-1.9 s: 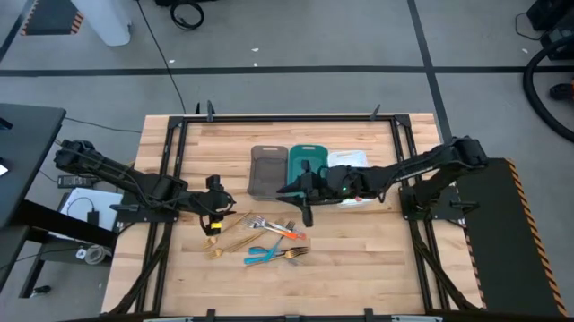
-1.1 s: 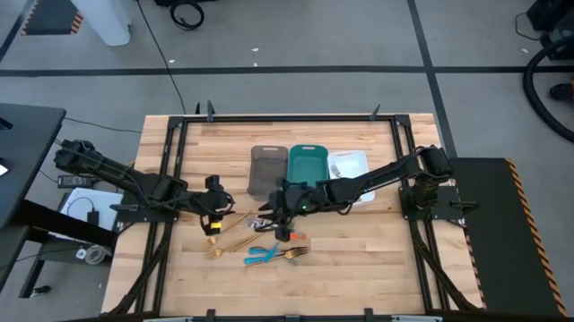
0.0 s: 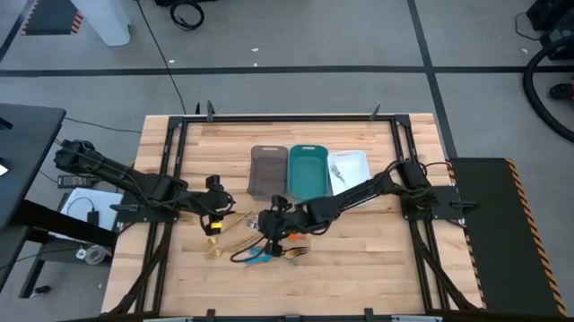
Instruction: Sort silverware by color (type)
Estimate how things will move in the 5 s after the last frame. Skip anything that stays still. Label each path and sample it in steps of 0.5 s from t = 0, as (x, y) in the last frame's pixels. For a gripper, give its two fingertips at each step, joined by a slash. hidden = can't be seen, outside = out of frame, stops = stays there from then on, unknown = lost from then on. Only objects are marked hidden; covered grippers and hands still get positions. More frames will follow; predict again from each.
robot's right gripper: (259, 230)/(260, 225) (266, 231)/(267, 226) (271, 231)/(272, 226) (272, 232)/(273, 228) (275, 233)/(276, 228) (275, 233)/(276, 231) (275, 232)/(276, 230) (276, 232)/(277, 230) stops

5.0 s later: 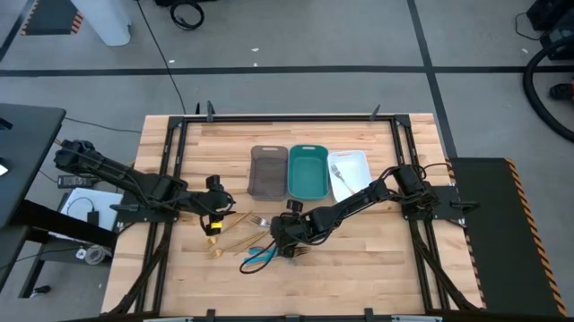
pink-handled silver fork: (271, 228) (274, 222) (277, 215) (283, 204) (294, 191) (316, 179) (333, 173) (341, 175) (346, 177) (349, 182) (349, 184)
robot's left gripper: (235, 203)/(236, 212) (235, 203)/(236, 212) (235, 203)/(236, 212) (235, 203)/(236, 212) (240, 200)/(241, 209) (249, 194)/(249, 204) stops
robot's right gripper: (278, 228)/(278, 227) (278, 224)/(278, 224) (280, 216)/(280, 215) (291, 201)/(291, 200) (304, 193)/(304, 193) (327, 179)/(327, 178) (344, 175)/(344, 174) (354, 175)/(355, 174) (356, 178)/(357, 178) (355, 181)/(355, 181) (355, 183)/(355, 183)

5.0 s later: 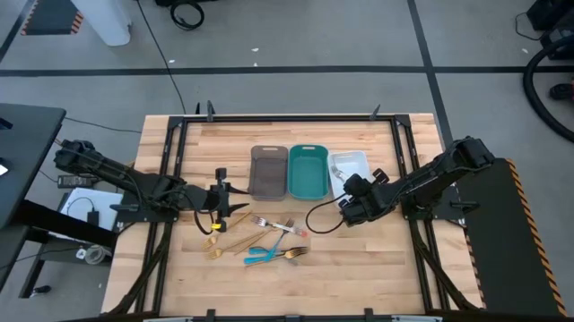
robot's left gripper: (249, 194)/(249, 203) (249, 194)/(249, 203) (249, 194)/(249, 203) (248, 194)/(248, 204) (240, 200)/(241, 209) (228, 211)/(229, 219) (222, 214)/(225, 220) (224, 222)/(228, 227) (219, 229)/(223, 235) (218, 232)/(222, 237) (221, 228)/(225, 233)
robot's right gripper: (355, 183)/(355, 183) (354, 188)/(354, 187) (351, 189)/(352, 188) (345, 188)/(349, 184) (333, 176)/(337, 172) (311, 179)/(315, 174) (287, 194)/(289, 188) (286, 190)/(288, 184) stops

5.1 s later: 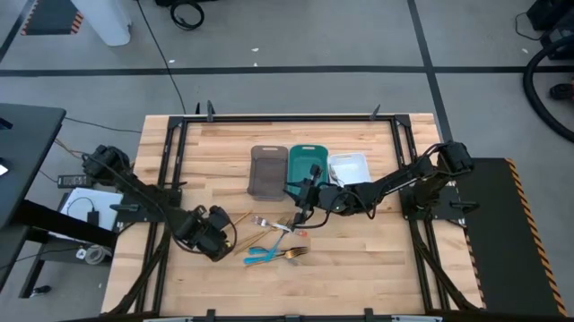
gold fork: (227, 230) (227, 230) (227, 230) (227, 230) (227, 230) (226, 225) (224, 219) (235, 213) (241, 202) (246, 189) (255, 175)
robot's left gripper: (221, 229)/(224, 234) (218, 232)/(222, 237) (216, 233)/(219, 238) (217, 234)/(219, 237) (217, 235)/(217, 235) (214, 231)/(214, 231) (217, 225)/(217, 225) (223, 222)/(223, 222) (231, 207)/(231, 207) (235, 195)/(236, 195) (244, 185)/(244, 185)
robot's right gripper: (283, 189)/(285, 183) (283, 190)/(285, 184) (283, 190)/(285, 184) (283, 190)/(285, 184) (283, 190)/(285, 184) (283, 190)/(285, 184) (283, 190)/(285, 184) (283, 190)/(285, 184) (283, 190)/(285, 184) (290, 184)/(293, 178) (304, 177)/(307, 172)

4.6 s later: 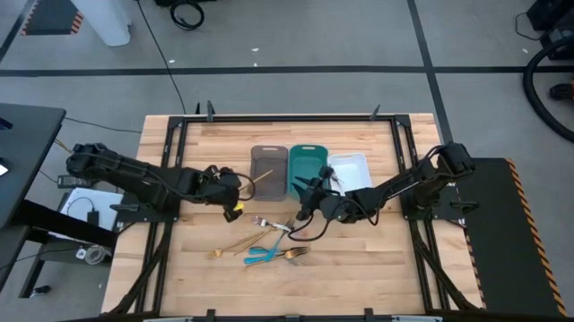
gold fork: (247, 186) (257, 173) (267, 159) (272, 154) (272, 153) (272, 155) (273, 157) (272, 161) (271, 164) (270, 167) (268, 171)
robot's left gripper: (236, 192)/(236, 193) (245, 182)/(245, 182) (262, 169)/(262, 169) (266, 163)/(266, 163) (265, 163)/(265, 163) (266, 165)/(266, 165) (265, 168)/(266, 168) (262, 172)/(262, 172) (265, 174)/(265, 174) (262, 179)/(262, 179) (262, 180)/(263, 180)
robot's right gripper: (293, 182)/(296, 177) (306, 177)/(309, 173) (311, 179)/(314, 175) (314, 185)/(317, 181) stops

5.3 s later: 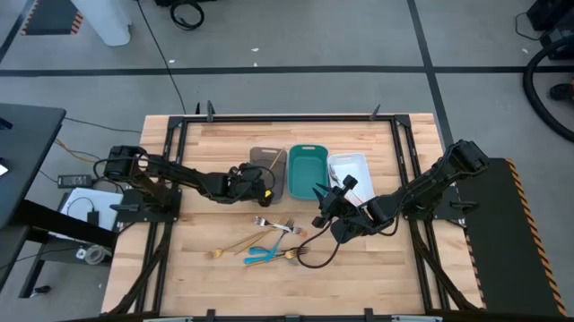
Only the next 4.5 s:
robot's left gripper: (263, 181)/(263, 182) (262, 185)/(262, 185) (261, 186)/(262, 186) (259, 186)/(260, 187) (256, 185)/(259, 188) (254, 185)/(261, 190) (261, 181)/(267, 188) (257, 173)/(263, 181) (260, 181)/(264, 191) (254, 203)/(253, 214)
robot's right gripper: (314, 188)/(317, 184) (314, 188)/(317, 184) (314, 188)/(317, 184) (314, 188)/(317, 184) (314, 188)/(317, 184) (313, 188)/(316, 184) (313, 188)/(316, 184) (313, 188)/(316, 184) (310, 188)/(313, 184) (300, 199)/(301, 195)

